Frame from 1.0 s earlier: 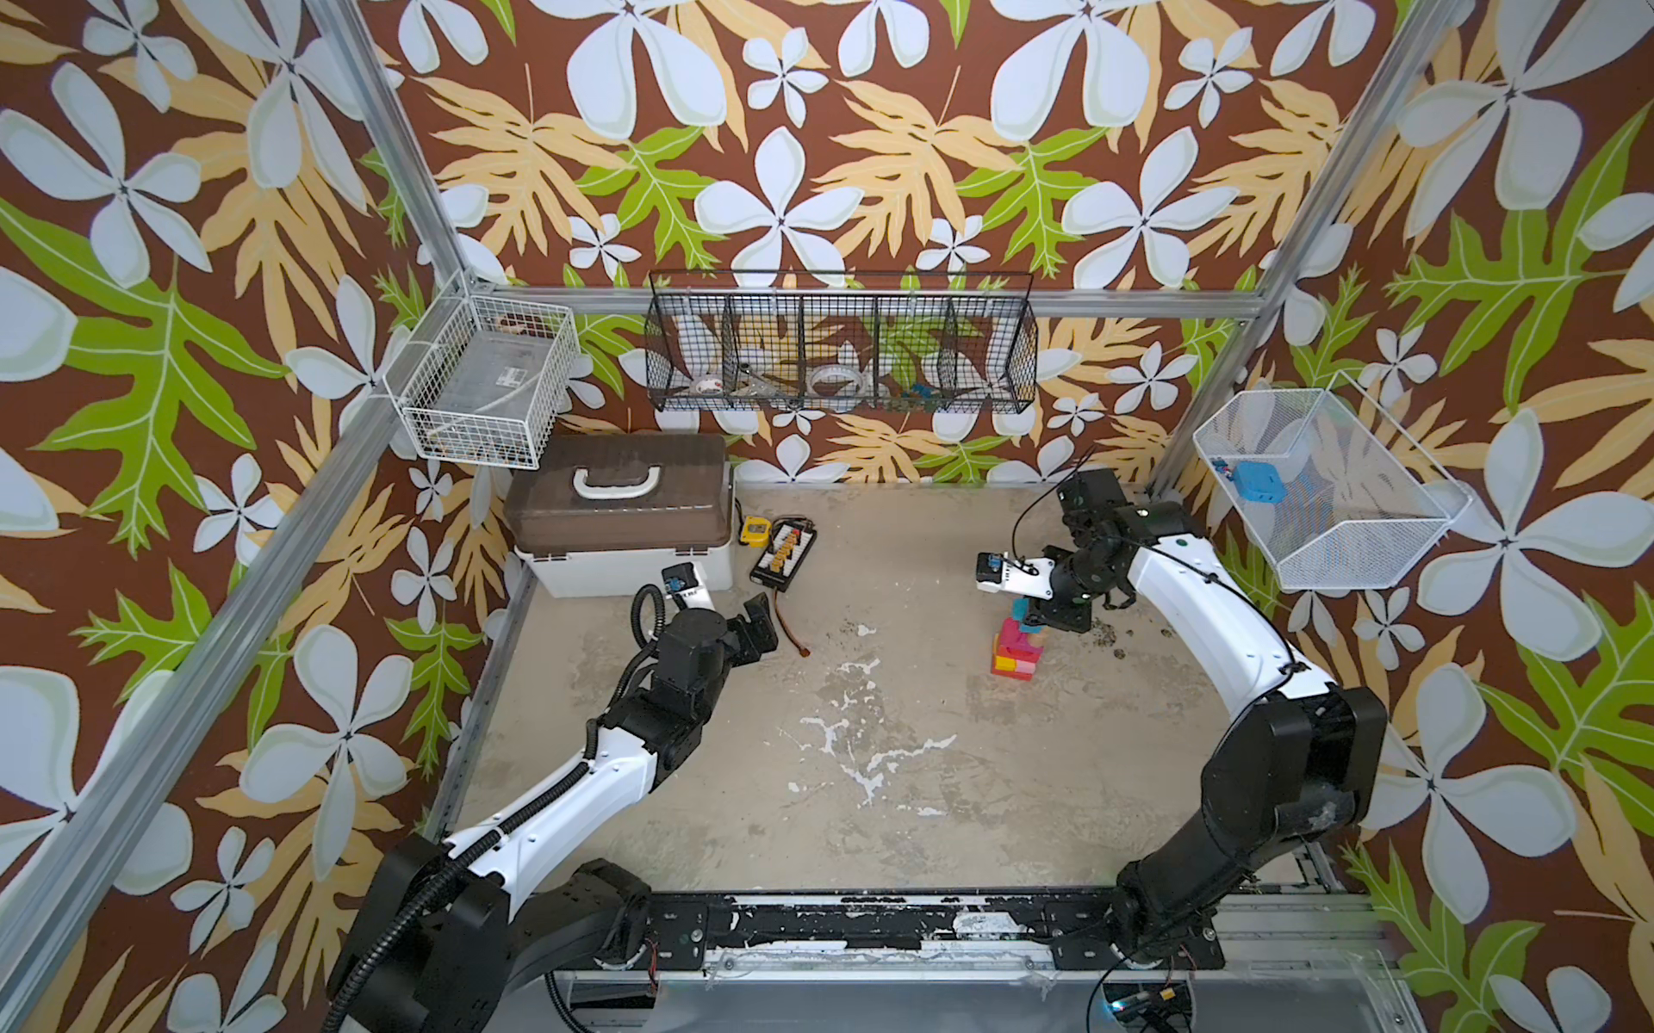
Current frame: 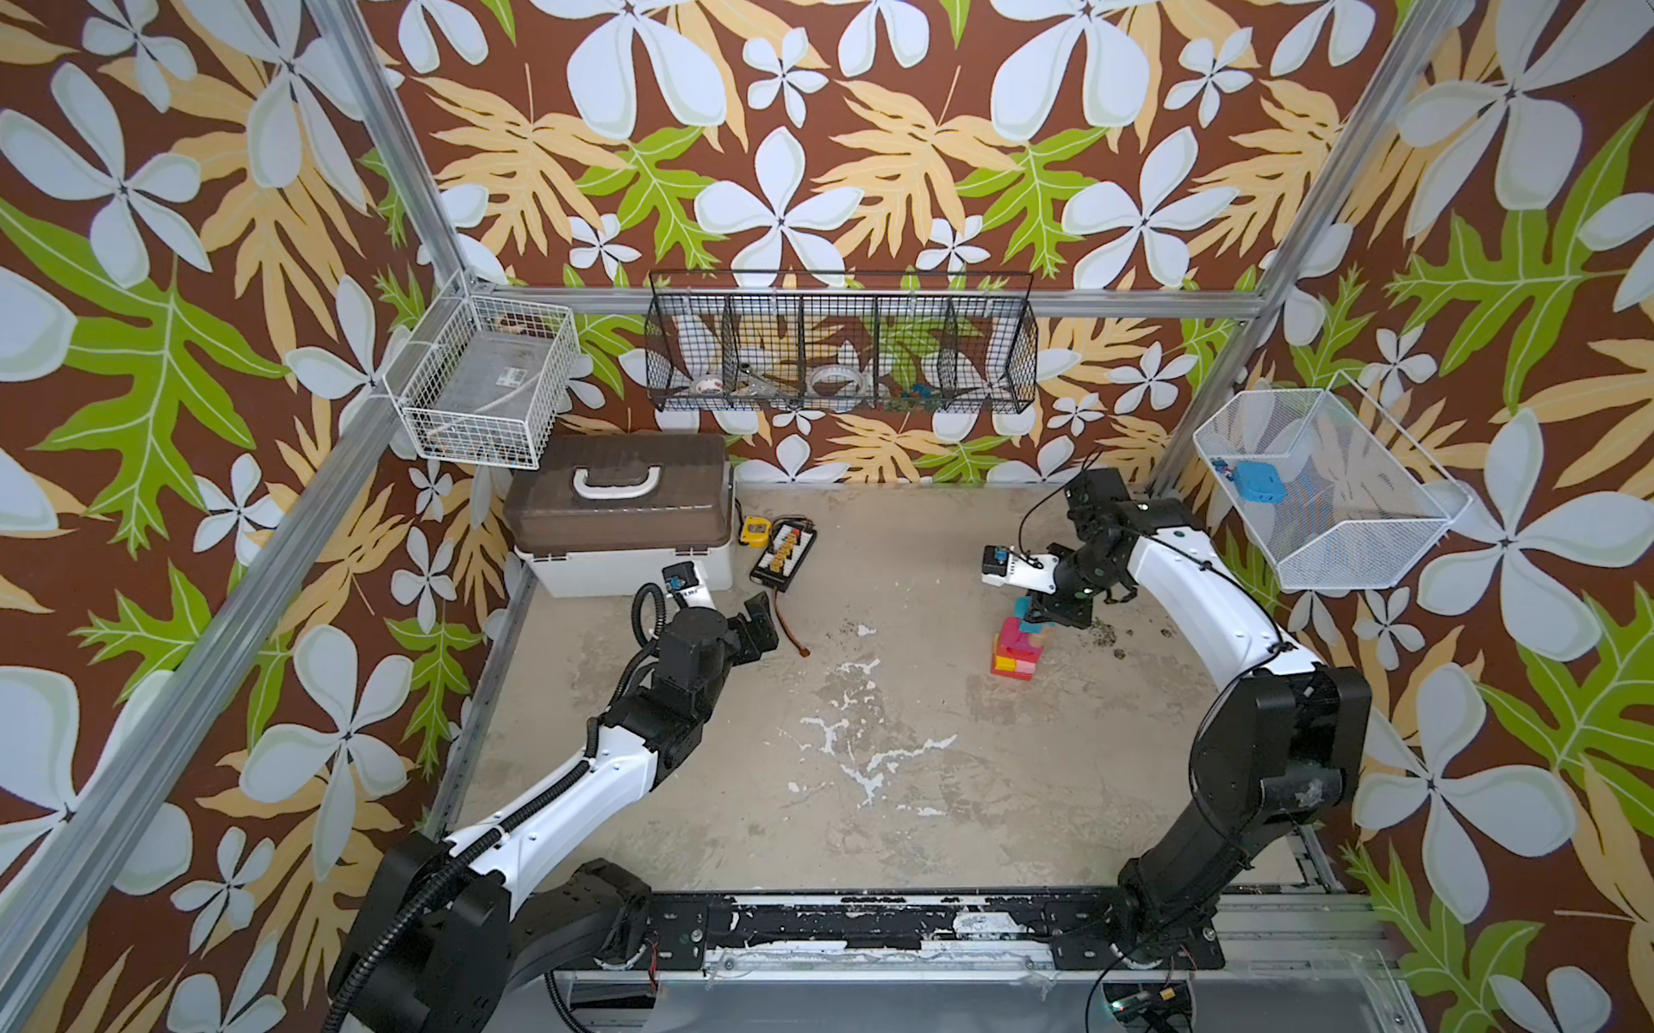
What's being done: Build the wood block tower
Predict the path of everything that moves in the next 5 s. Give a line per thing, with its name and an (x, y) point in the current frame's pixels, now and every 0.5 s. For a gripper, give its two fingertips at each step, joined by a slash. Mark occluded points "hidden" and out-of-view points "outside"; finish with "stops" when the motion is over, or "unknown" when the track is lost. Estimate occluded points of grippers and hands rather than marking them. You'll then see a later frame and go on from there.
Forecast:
robot's left gripper: (707, 612)/(766, 597) (707, 612)/(766, 597) (707, 612)/(766, 596) (707, 612)/(766, 596) (707, 612)/(765, 597) (707, 612)/(765, 597) (707, 612)/(765, 597) (707, 612)/(766, 597) (707, 612)/(766, 597) (707, 614)/(766, 598) (645, 630)/(709, 606)
robot's right gripper: (1027, 618)/(1029, 604) (1026, 621)/(1029, 605) (1027, 624)/(1032, 594) (1031, 628)/(1038, 594) (1037, 627)/(1043, 593) (1035, 625)/(1041, 592) (1031, 622)/(1037, 591) (1026, 618)/(1029, 594) (1023, 620)/(1026, 596) (1016, 594)/(1022, 559) (1041, 621)/(1095, 599)

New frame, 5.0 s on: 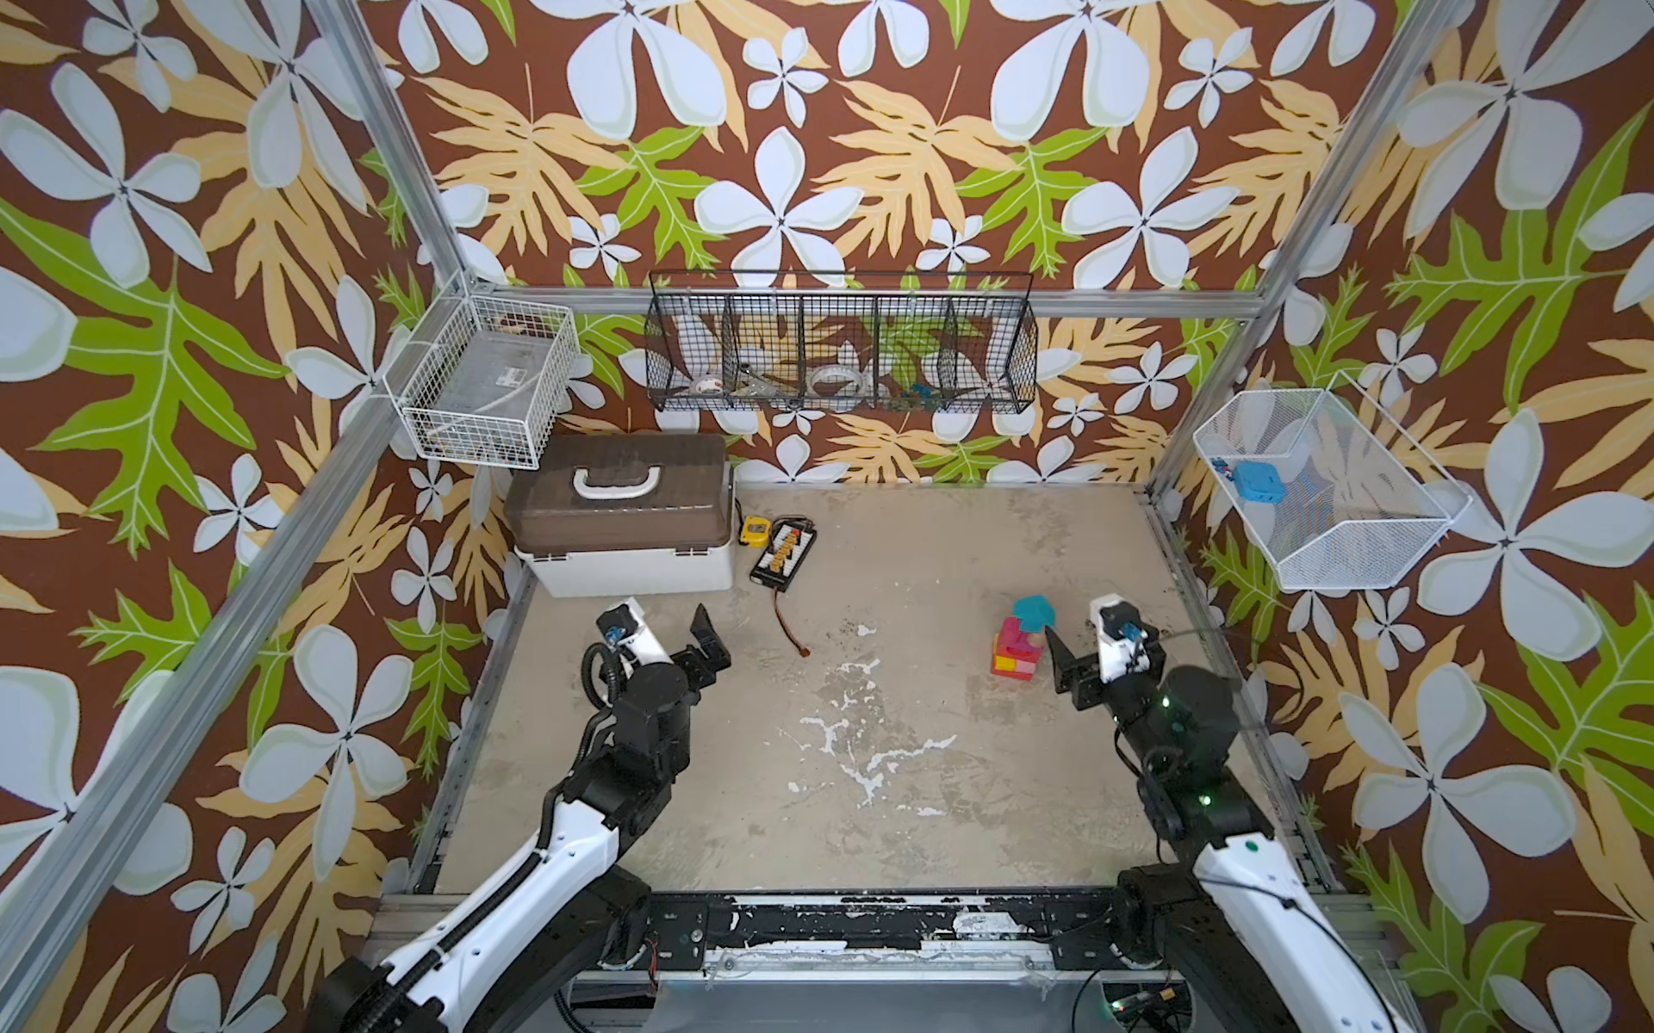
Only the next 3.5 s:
robot's left gripper: (636, 636)/(701, 609) (581, 684)/(649, 648) (577, 681)/(644, 646) (590, 644)/(658, 620) (601, 642)/(668, 626) stops
robot's right gripper: (1047, 629)/(1103, 611) (1111, 654)/(1172, 666) (1098, 649)/(1154, 662) (1079, 638)/(1142, 648) (1061, 622)/(1127, 626) stops

